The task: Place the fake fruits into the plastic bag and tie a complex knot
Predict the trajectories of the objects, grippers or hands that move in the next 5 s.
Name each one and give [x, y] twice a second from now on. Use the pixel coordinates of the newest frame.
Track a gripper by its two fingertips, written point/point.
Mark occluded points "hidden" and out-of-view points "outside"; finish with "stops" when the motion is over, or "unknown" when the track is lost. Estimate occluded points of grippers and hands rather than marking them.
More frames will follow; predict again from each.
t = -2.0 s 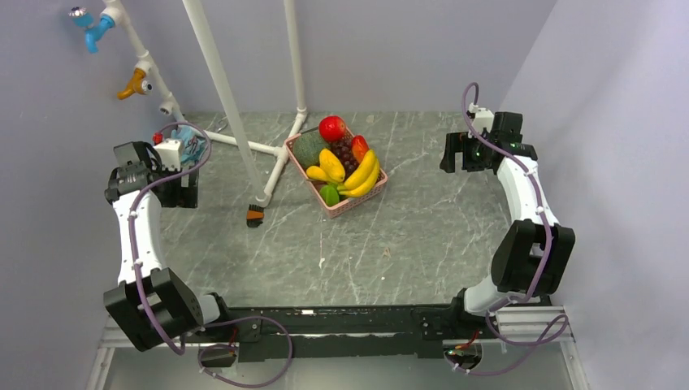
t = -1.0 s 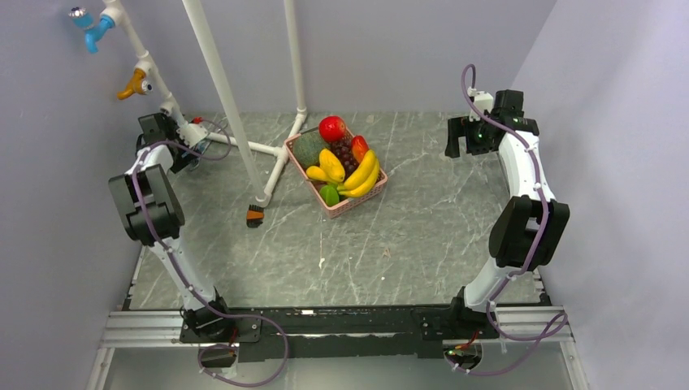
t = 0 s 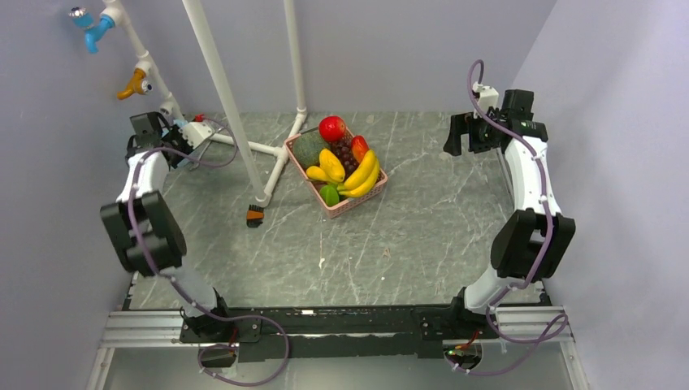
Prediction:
light blue printed plastic bag: [185, 145] [215, 213] [277, 232] [353, 138] [378, 145] [375, 136] [383, 165] [387, 163] [398, 174] [401, 191] [422, 171]
robot's left gripper: [180, 151]/[180, 151] [212, 221]/[212, 221] [273, 242]/[273, 242] [350, 146]/[350, 146] [376, 160]/[376, 160] [331, 144]/[331, 144] [349, 161]/[349, 161] [323, 158]/[323, 158] [330, 122]/[332, 160] [361, 188]/[361, 188] [313, 129]/[313, 129]
robot's right gripper: [445, 148]/[472, 143] [442, 156]/[468, 148] [430, 191]/[453, 181] [402, 187]/[421, 171] [373, 175]/[381, 165] [433, 158]/[433, 158] [388, 174]/[404, 144] [426, 142]/[426, 141] [428, 152]/[428, 151] [421, 158]/[421, 157] [453, 153]/[454, 152]

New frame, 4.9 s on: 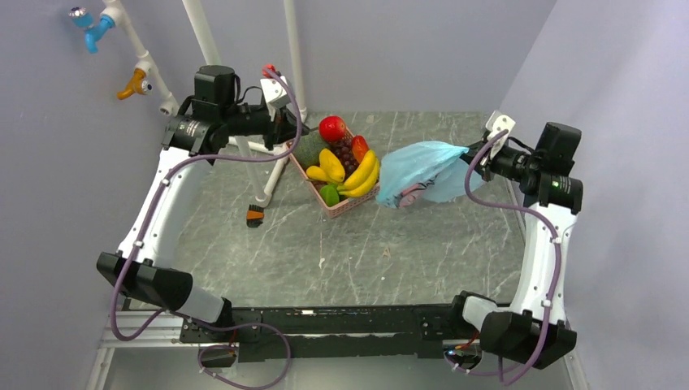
light blue printed plastic bag: [423, 172] [416, 161] [422, 155] [426, 149] [401, 151] [427, 171] [400, 167] [397, 163] [389, 171] [389, 197] [398, 228]
robot's left gripper: [310, 132]/[310, 132] [351, 179]/[353, 213] [367, 155]/[367, 155] [382, 151]/[382, 151] [363, 157]/[363, 157] [382, 165]/[382, 165] [354, 153]/[355, 169] [356, 151]/[358, 168] [318, 174]/[318, 174] [339, 174]/[339, 174] [354, 210]/[354, 210]
robot's right gripper: [454, 152]/[455, 151] [453, 134]/[454, 134] [460, 145]/[461, 144] [439, 157]/[461, 122] [461, 137]/[487, 109] [394, 174]/[401, 148] [406, 169]/[406, 168] [402, 160]/[403, 159] [466, 124]/[466, 124] [450, 147]/[467, 128] [386, 200]/[388, 167]

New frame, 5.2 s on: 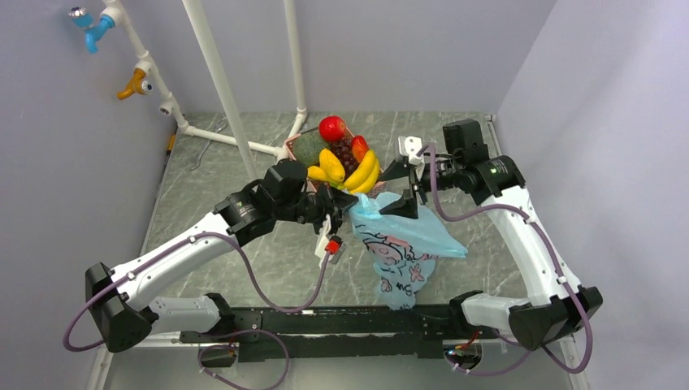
light blue printed plastic bag: [402, 242] [398, 219] [398, 210] [396, 206] [391, 203] [397, 216] [401, 214] [402, 206] [409, 215] [381, 207] [378, 204]
robot's left gripper: [357, 201]/[357, 201] [371, 171]/[371, 171] [321, 127]/[325, 165] [364, 159]/[362, 194] [319, 176]/[319, 176] [336, 183]/[336, 183] [376, 169]/[376, 169] [387, 157]/[387, 157] [375, 152]/[375, 152] [394, 160]/[394, 160] [335, 203]/[336, 212]
robot's right gripper: [380, 211]/[378, 180] [368, 205]/[368, 176] [389, 184]/[389, 183] [386, 178]/[386, 177] [425, 160]/[426, 159] [450, 204]/[461, 183] [421, 190]/[438, 156] [385, 174]/[396, 155] [413, 196]/[422, 178] [389, 178]/[397, 159] [389, 182]/[390, 181]

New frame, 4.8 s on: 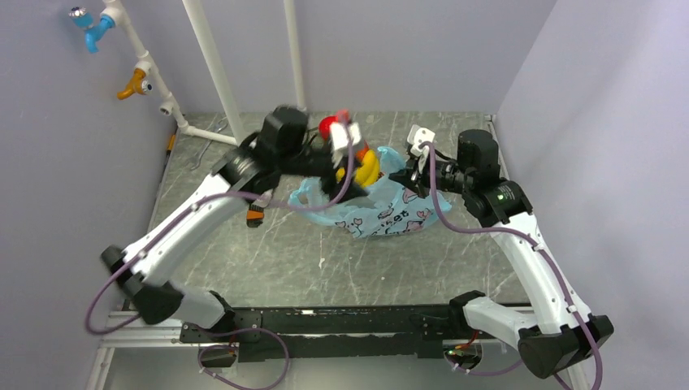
light blue printed plastic bag: [379, 201] [380, 210] [396, 219] [379, 213] [389, 213] [400, 220] [395, 217] [392, 212] [396, 213] [394, 223] [384, 226]
robot's left gripper: [363, 165]/[369, 192] [342, 213]/[342, 218] [334, 232]/[331, 253] [365, 209]/[363, 231] [387, 219]/[386, 232] [409, 247]/[407, 250] [383, 161]/[388, 199] [383, 187]/[383, 187] [387, 184]/[387, 184] [398, 186]/[398, 186] [368, 146]/[379, 174]
robot's right gripper: [389, 176]/[389, 175] [396, 172]/[396, 171] [416, 192]/[427, 183] [412, 172]/[412, 171] [415, 164]/[415, 164] [413, 168]/[414, 168] [408, 168]/[408, 168] [421, 171]/[421, 171] [411, 193]/[429, 178] [403, 198]/[407, 191] [407, 199]/[408, 199]

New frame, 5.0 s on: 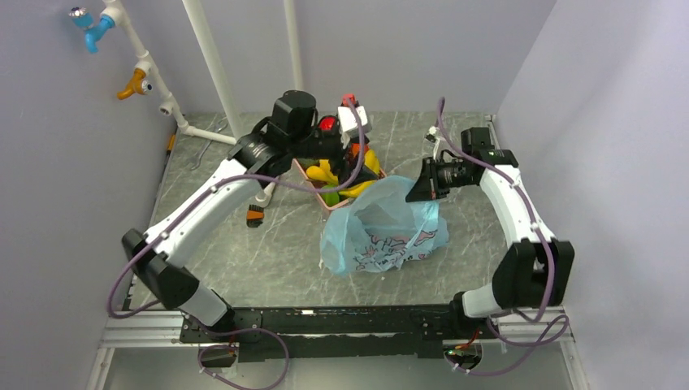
light blue printed plastic bag: [383, 226] [392, 209] [411, 197] [411, 194] [417, 189] [417, 188] [417, 187] [419, 188] [423, 194] [426, 198] [428, 196]
red fake apple: [333, 128] [333, 128] [333, 128] [333, 130] [333, 130] hidden hidden [361, 123] [407, 178] [413, 207] [428, 213]
robot's left gripper: [368, 142]/[377, 175] [373, 192]/[373, 209] [362, 145]/[368, 173] [323, 98]/[345, 118] [328, 107]/[347, 128] [329, 122]/[346, 142] [330, 122]/[344, 139] [374, 102]/[379, 131] [424, 179]/[420, 204] [415, 164]/[409, 197] [398, 198]/[384, 226]
robot's right gripper: [407, 199]/[407, 199] [415, 197]/[415, 197] [442, 195]/[442, 196] [446, 191]/[446, 191] [450, 189]/[450, 189] [450, 188]/[450, 188] [450, 187]/[450, 187] [450, 185]/[450, 186] [447, 191]/[447, 191] stops

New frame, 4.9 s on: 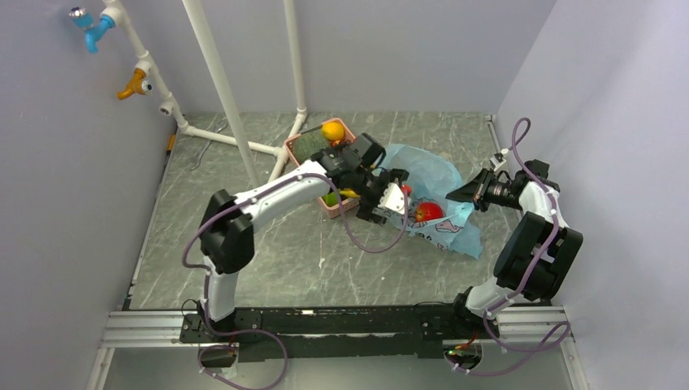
red fake apple: [428, 213] [428, 209] hidden hidden hidden hidden hidden [418, 228] hidden hidden hidden
yellow fake mango: hidden hidden hidden [332, 165] [332, 165] [358, 168] [393, 173] [428, 177] [404, 212] stops
robot's left gripper: [400, 192]/[386, 221] [404, 196]/[404, 196] [400, 215]/[395, 224] [363, 127]/[357, 164] [338, 154]/[326, 180] [339, 162]/[332, 174] [353, 125]/[349, 141] [433, 168]/[430, 183] [425, 164]/[424, 194] [336, 122]/[350, 145] [337, 137]/[354, 152]
robot's right gripper: [447, 195]/[448, 196] [465, 183]/[465, 183] [451, 193]/[451, 193] [453, 191]/[454, 191] [452, 192]/[453, 192] [452, 192]/[452, 192] [450, 192]/[450, 192] [448, 188]/[448, 188] [448, 189]/[449, 189] [457, 194]/[458, 194] [458, 196]/[459, 196]

